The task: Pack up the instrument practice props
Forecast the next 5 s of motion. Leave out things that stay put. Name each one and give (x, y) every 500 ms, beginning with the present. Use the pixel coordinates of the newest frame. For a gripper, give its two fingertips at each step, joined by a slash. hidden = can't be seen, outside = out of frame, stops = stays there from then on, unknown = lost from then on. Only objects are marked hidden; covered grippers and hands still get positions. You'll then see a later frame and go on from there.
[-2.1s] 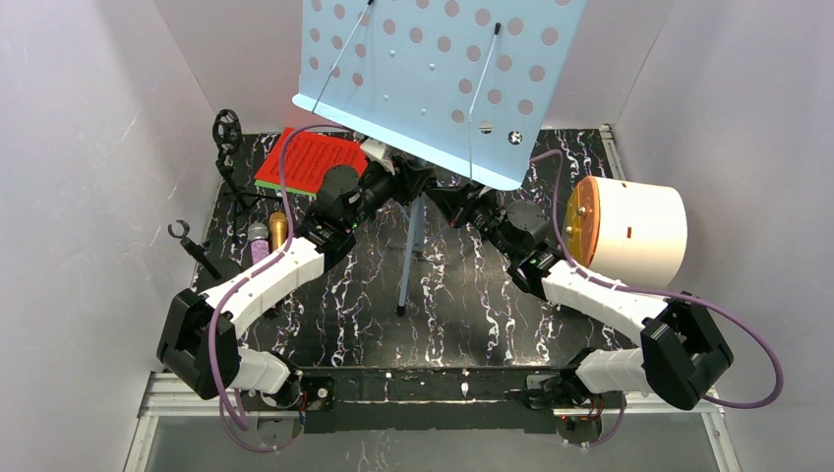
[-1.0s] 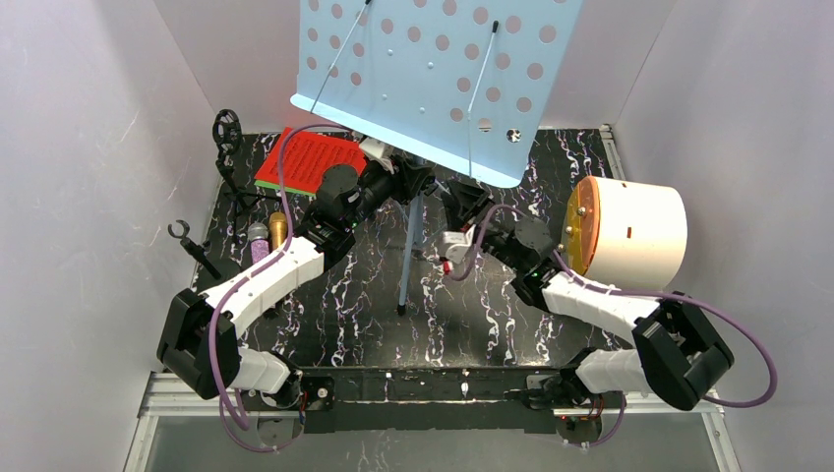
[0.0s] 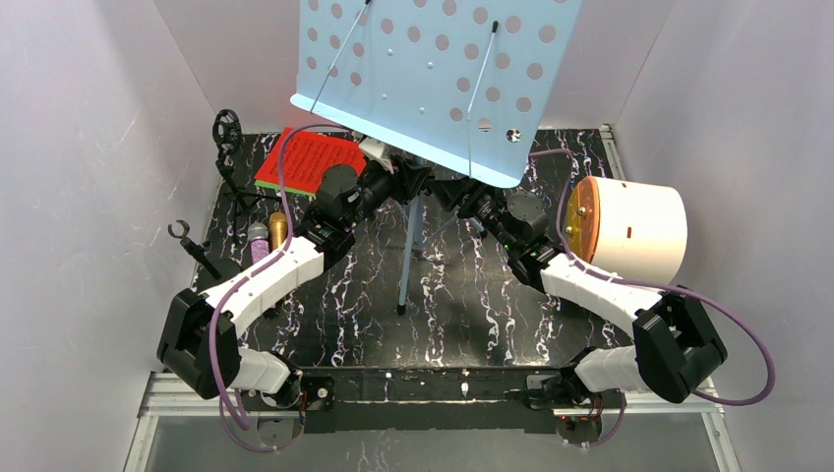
robot's left gripper: (422, 164)/(428, 167) (422, 164)/(427, 167) (424, 166)/(429, 169) (424, 166)/(430, 169) (426, 167)/(431, 170) (427, 166)/(432, 169) (426, 166)/(432, 170) (401, 195)/(420, 204) (406, 227)/(421, 233) (416, 228)/(417, 229) (421, 212)/(423, 213)
robot's right gripper: (430, 180)/(443, 182) (429, 180)/(431, 179) (433, 186)/(447, 172) (444, 164)/(463, 141) (435, 149)/(443, 121) (416, 143)/(417, 117) (409, 137)/(409, 127) (409, 136)/(409, 126) (409, 136)/(409, 126) (410, 135)/(410, 125) (412, 141)/(412, 132)

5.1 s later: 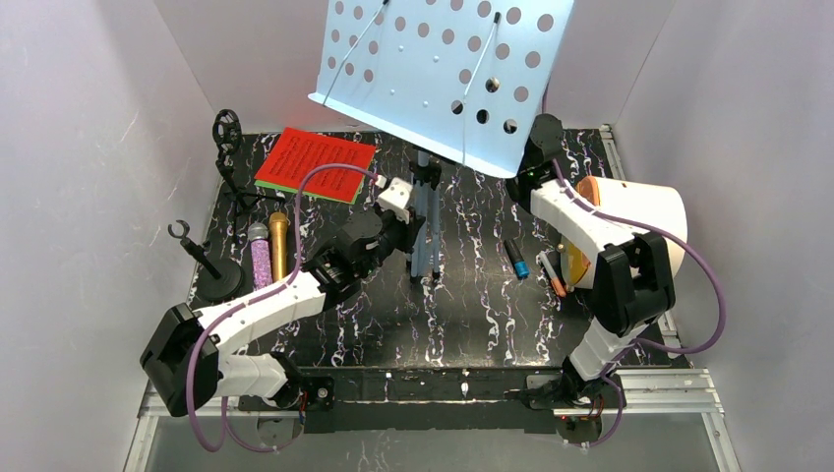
light blue music stand: (438, 99) (443, 111) (446, 115) (449, 113) (446, 121) (462, 134) (462, 180) (457, 195) (453, 206) stops
robot's left gripper: (421, 213)/(423, 214) (407, 200)/(427, 210) (403, 198)/(438, 213) (420, 196)/(450, 208) (426, 205)/(442, 213) (410, 240)/(425, 249) (405, 279)/(419, 286) (400, 288)/(414, 294) (401, 273)/(415, 279) (393, 267)/(407, 274) (394, 267)/(408, 275)
robot's right gripper: (413, 142)/(414, 133) (415, 154)/(416, 145) (414, 155)/(415, 145) (415, 152)/(416, 142) (414, 159)/(416, 149) (420, 173)/(423, 168) (428, 209)/(432, 208) (431, 226)/(435, 228) (435, 216)/(439, 219) (443, 219)/(451, 227) (450, 239)/(459, 248)

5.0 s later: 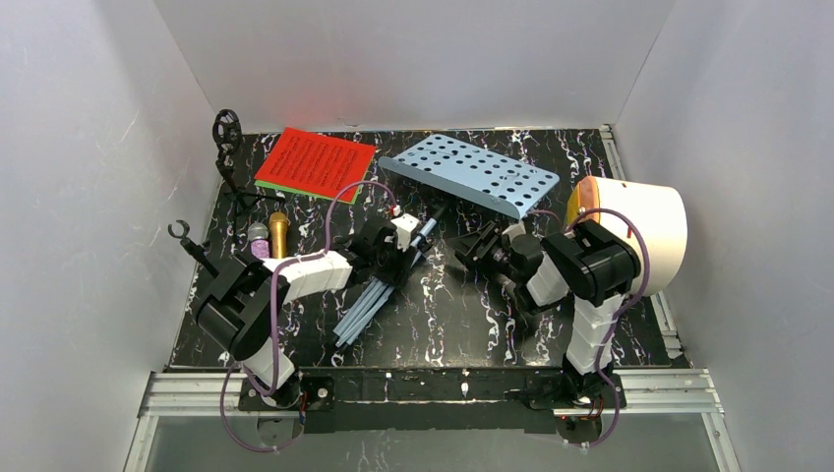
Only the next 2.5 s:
cream drum with orange rim: (625, 233) (620, 236) (613, 239) (609, 241) stops
robot's left gripper: (394, 267)/(407, 275) (397, 266)/(410, 273) (401, 245)/(422, 252) (366, 216)/(395, 215) (287, 200)/(327, 193) (222, 220)/(268, 211)
robot's right gripper: (449, 237)/(458, 247) (455, 248)/(467, 253) (452, 247)/(469, 244) (448, 248)/(465, 243) (476, 197)/(507, 180) (530, 187)/(574, 177)

